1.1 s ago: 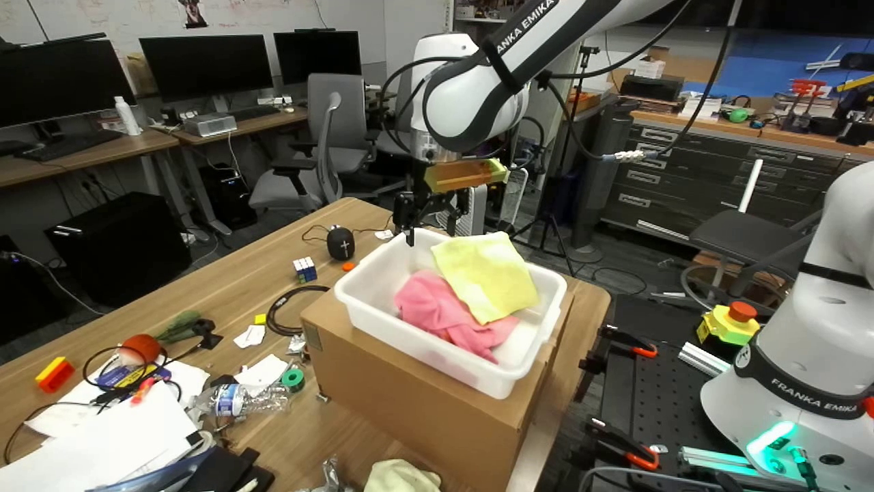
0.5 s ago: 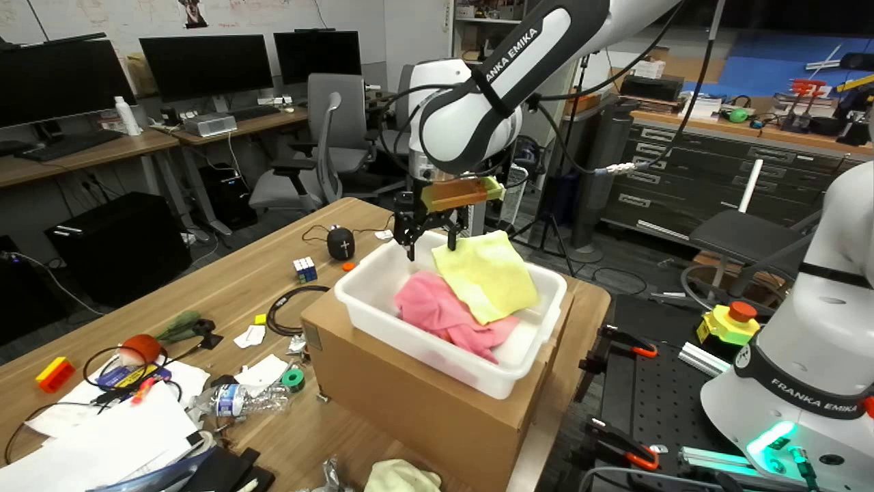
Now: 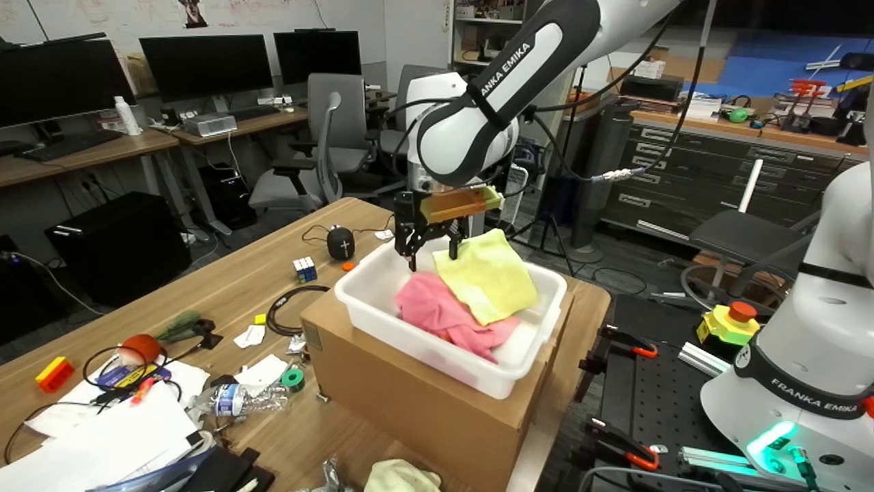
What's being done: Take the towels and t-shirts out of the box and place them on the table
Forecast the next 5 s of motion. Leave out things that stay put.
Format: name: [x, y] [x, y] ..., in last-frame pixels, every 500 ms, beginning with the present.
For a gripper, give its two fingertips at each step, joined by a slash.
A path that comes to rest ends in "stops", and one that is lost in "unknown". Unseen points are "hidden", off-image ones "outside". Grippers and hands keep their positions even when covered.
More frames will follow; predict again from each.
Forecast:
pink cloth: [455, 314] [458, 314] [461, 316] [464, 317] [464, 317] [455, 312] [429, 294] [410, 282] [417, 303] [442, 366] [403, 446]
yellow towel: [485, 275] [488, 278] [491, 282] [493, 285] [493, 286] [483, 281] [455, 274] [440, 271] [449, 291] [471, 344] [463, 433]
gripper: [451, 257]/[415, 269] [456, 272]/[420, 286] [459, 279]/[424, 293] [454, 285]/[432, 294] [446, 290]/[440, 292] [437, 282]/[432, 284] [418, 254]/[413, 255] [403, 219]/[396, 220] [407, 232]/[398, 232] [432, 301]/[423, 304] [407, 369]/[396, 373]

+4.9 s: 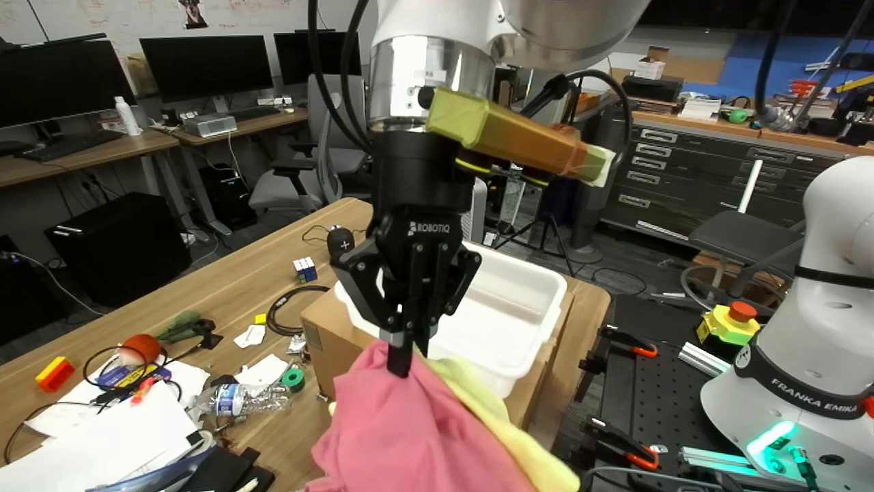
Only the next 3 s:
pink cloth: [414, 446] [337, 451] hidden hidden hidden hidden hidden
yellow towel: [471, 432] [407, 440] hidden hidden hidden hidden hidden
gripper: [415, 363]/[404, 367] [356, 378]/[342, 380] [375, 373]/[317, 383] [420, 353]/[336, 374] [465, 309]/[398, 333] [486, 295]/[425, 321] [595, 277]/[563, 307]

